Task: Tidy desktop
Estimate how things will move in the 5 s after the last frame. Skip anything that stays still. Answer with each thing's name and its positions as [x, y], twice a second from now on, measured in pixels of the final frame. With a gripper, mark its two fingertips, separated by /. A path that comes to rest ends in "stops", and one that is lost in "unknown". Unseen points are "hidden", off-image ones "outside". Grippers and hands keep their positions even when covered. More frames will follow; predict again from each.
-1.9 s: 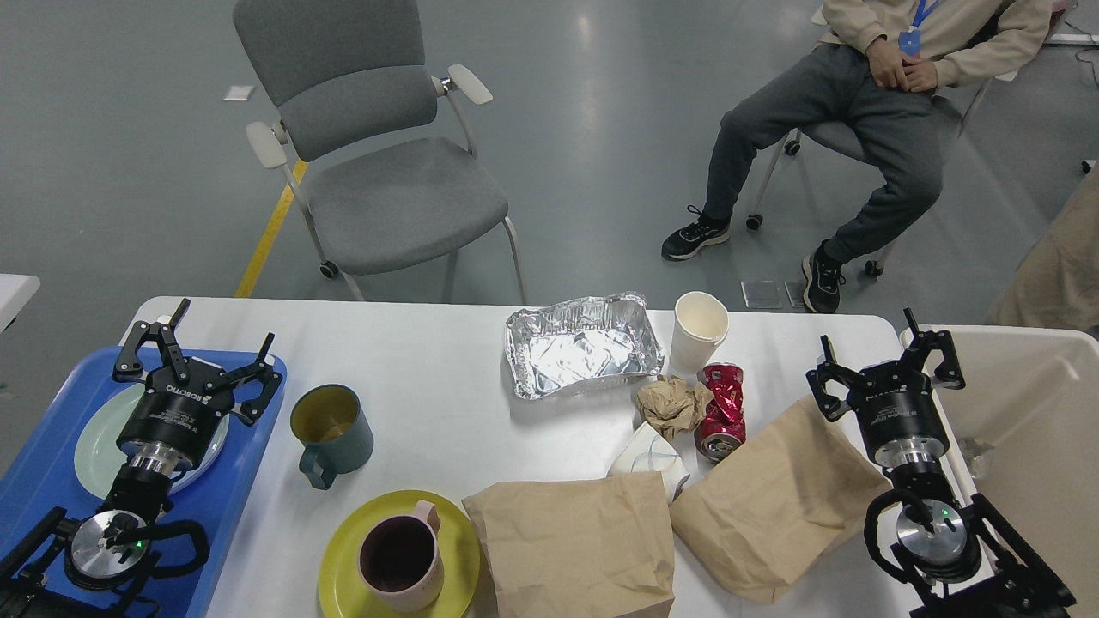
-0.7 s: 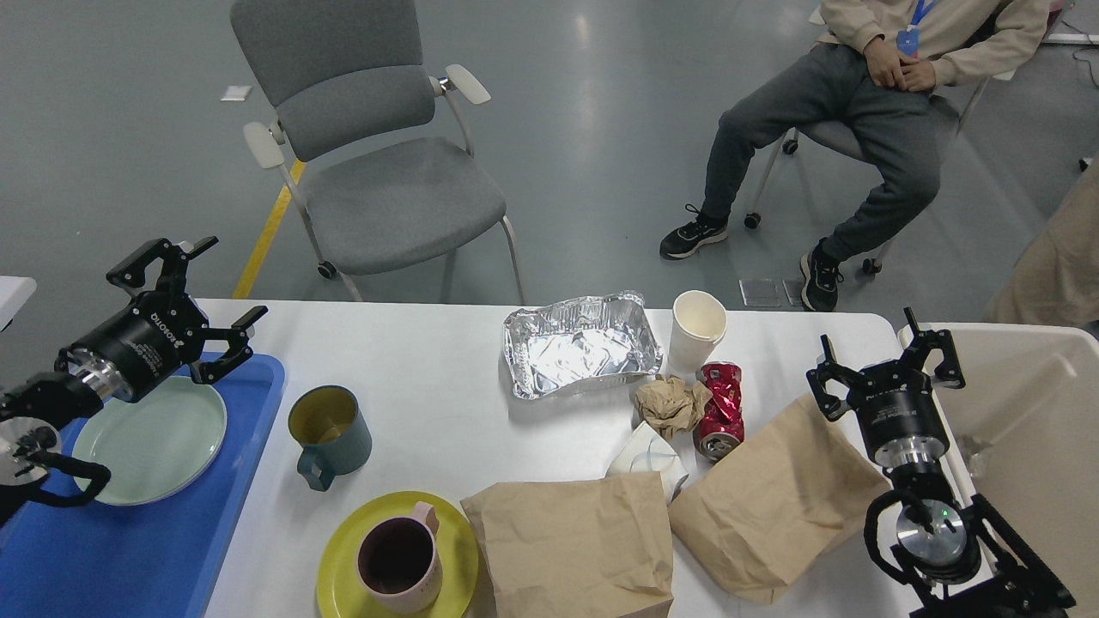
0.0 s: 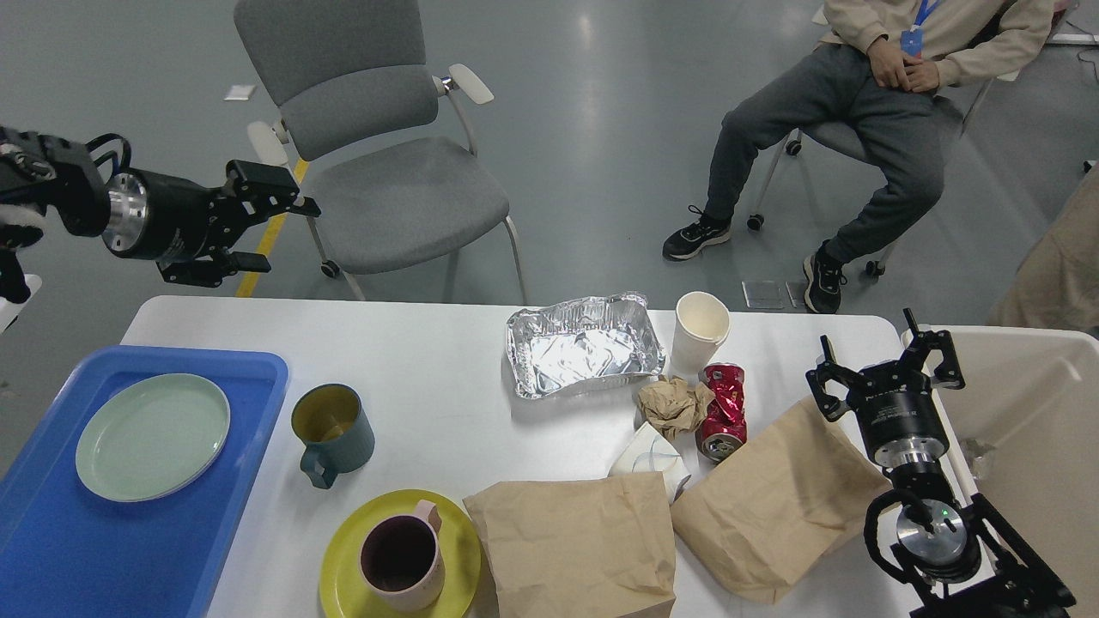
dark teal mug: [331, 434] [331, 434] [331, 434] [331, 434] [331, 434] [331, 434] [331, 434] [331, 434] [327, 436] [319, 428] [282, 368]
robot's left gripper: [329, 211]/[271, 251] [413, 339]/[322, 327] [367, 355]/[264, 345] [347, 382]/[250, 385] [337, 410]/[260, 421] [334, 415]/[264, 426] [324, 412]/[257, 423] [319, 423]/[280, 430] [294, 430]/[294, 430] [300, 420]/[300, 420] [249, 363]/[249, 363]

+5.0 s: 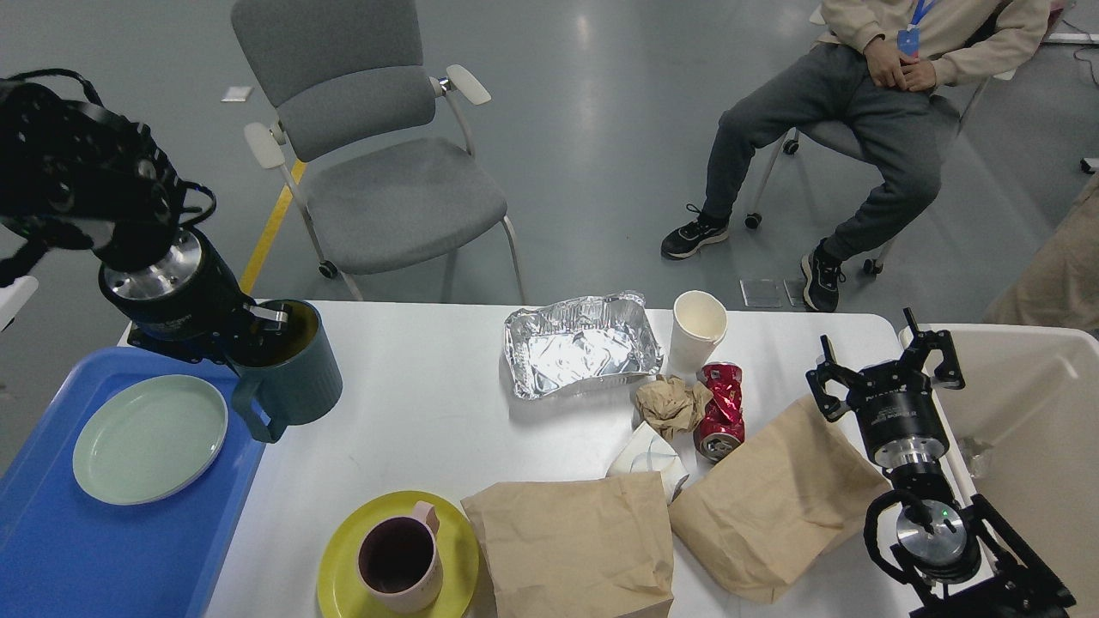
dark teal mug: [285, 367] [185, 394] [58, 435] [32, 490] [15, 530] [24, 546] [37, 546] stops
robot's left gripper: [252, 365]/[252, 365] [217, 375]/[217, 375] [8, 434]/[8, 434] outside outside outside [19, 527]/outside [0, 531]/outside [79, 395]/outside [295, 316]/[197, 318] [347, 347]/[244, 356]

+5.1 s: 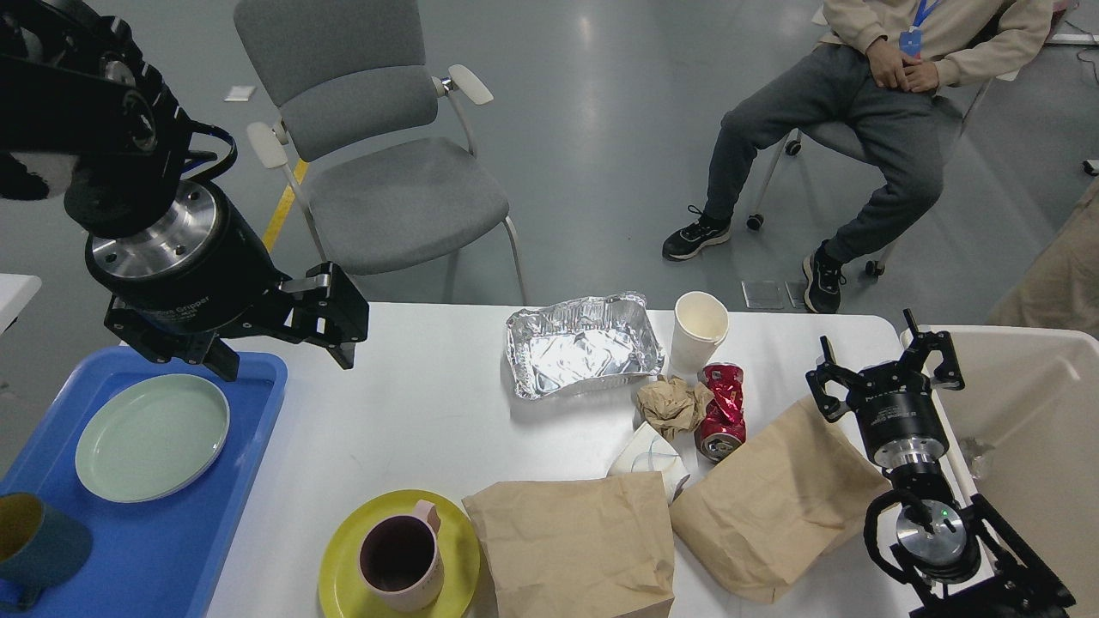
pink HOME mug: [402, 558] [402, 558] [402, 558] [402, 558] [402, 558] [405, 566] [377, 546] [330, 412] [290, 400] [163, 472] [121, 533]
robot's left gripper: [347, 351]/[241, 361] [365, 391]/[268, 401] [389, 523]/[313, 530] [396, 563]/[328, 571] [388, 561]/[354, 566] [372, 571]/[372, 571] [345, 558]/[345, 558] [289, 418]/[289, 418] [251, 402]/[251, 402] [113, 493]/[113, 493] [82, 553]/[82, 553]

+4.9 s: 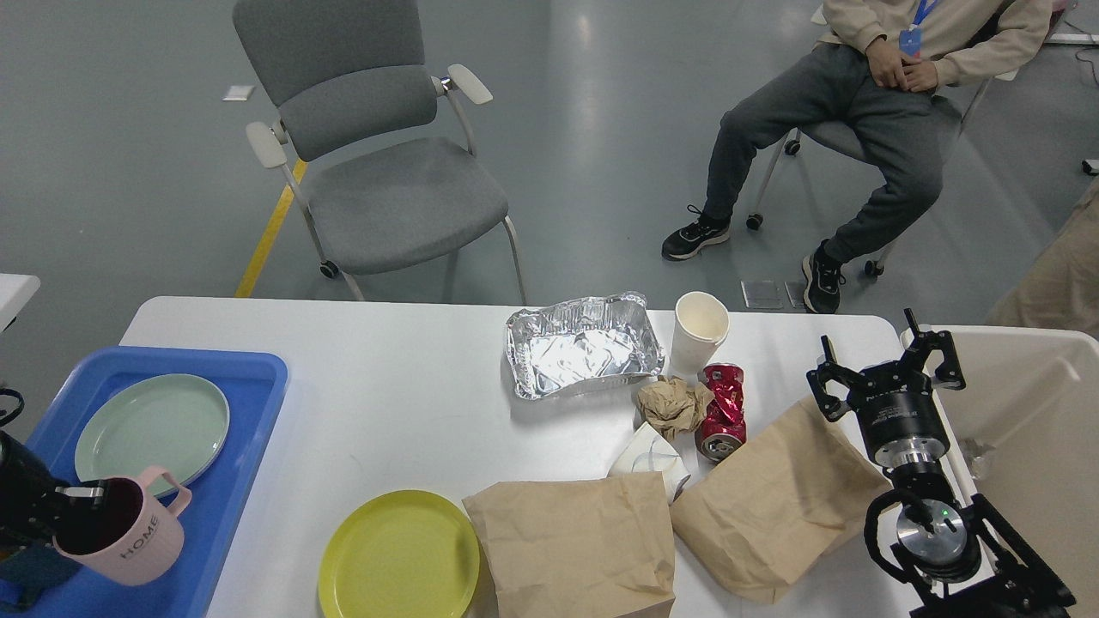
pink HOME mug: [122, 529] [117, 547] [120, 553] [123, 537] [113, 545] [121, 538] stops
robot's left gripper: [86, 540]/[86, 540] [82, 560]/[81, 560] [90, 565]/[82, 567] [121, 537]/[48, 561] [78, 566]/[78, 566] [114, 527]/[35, 562] [112, 529]/[30, 565] [92, 487]/outside [238, 370]/[136, 383] [370, 369]/[264, 371] [369, 407]/[275, 422]

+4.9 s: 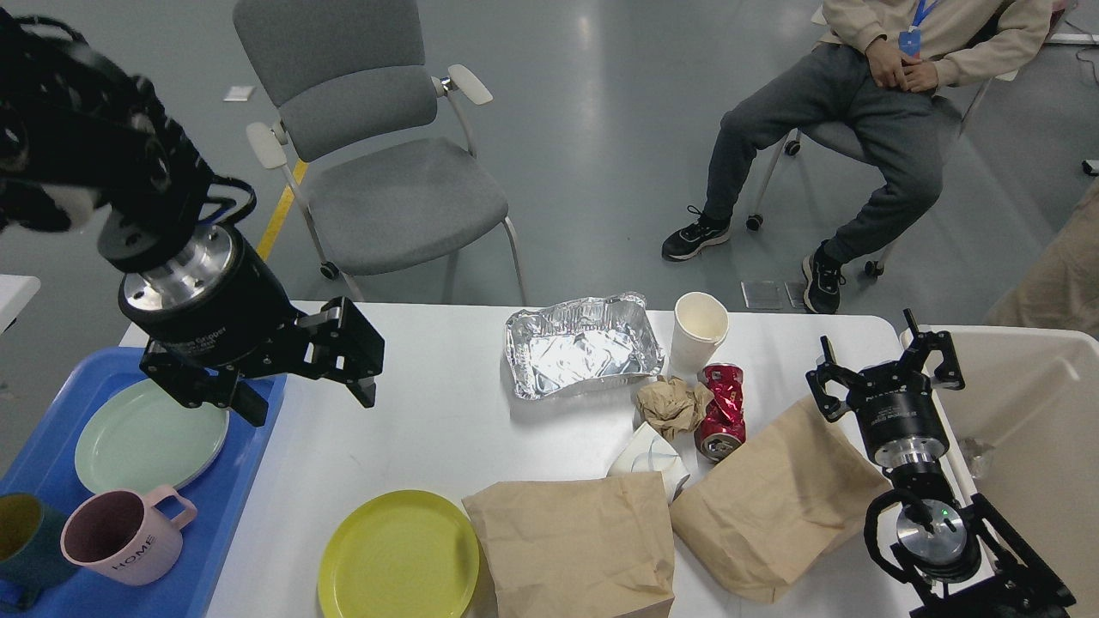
yellow plate: [400, 558] [400, 558] [400, 558] [400, 558] [400, 558] [400, 558] [392, 561] [384, 561] [382, 559] [379, 557] [360, 525]
robot's left gripper: [368, 388]/[269, 402] [336, 487]/[259, 517] [355, 514]/[292, 552] [353, 544]/[296, 575] [355, 553]/[306, 572] [342, 572]/[312, 581] [320, 577]/[309, 580] [313, 588]/[313, 588] [304, 581]/[299, 583] [304, 580]/[304, 580] [255, 542]/[255, 542]

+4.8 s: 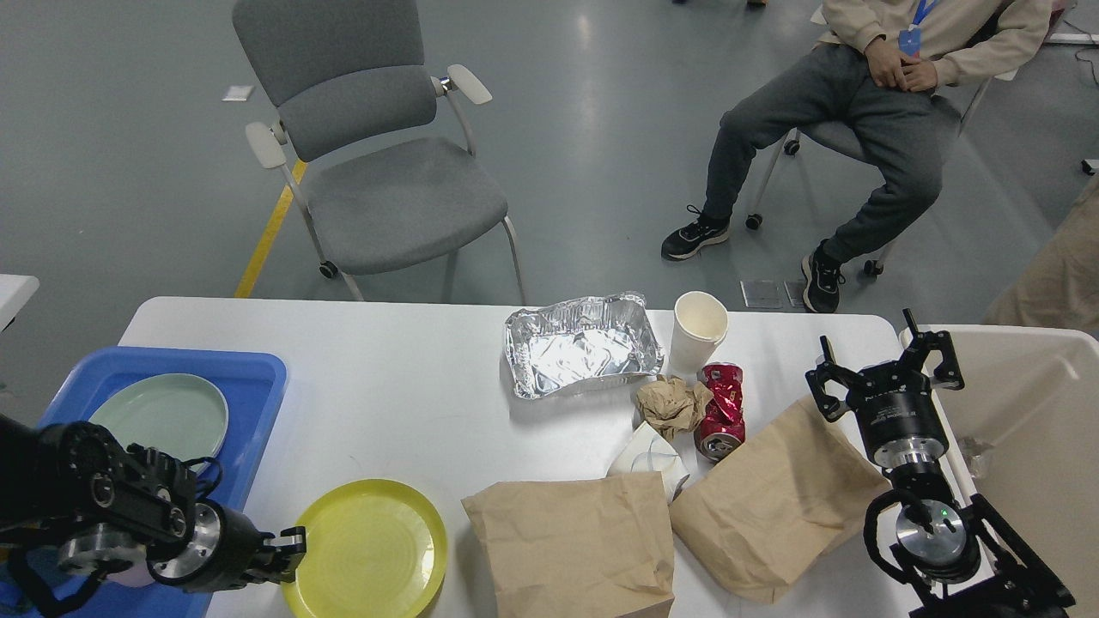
yellow plate: [364, 551] [354, 483] [345, 415] [264, 362] [142, 331] [88, 387] [143, 413] [145, 428] stops
robot's left gripper: [292, 571]/[292, 571] [233, 481]/[233, 481] [241, 408]/[241, 408] [176, 373]/[176, 373] [28, 363]/[28, 363] [11, 429]/[11, 429] [63, 459]/[63, 459] [85, 448]/[53, 474] [85, 407]/[21, 459] [135, 268]/[113, 333] [229, 185]/[273, 246]

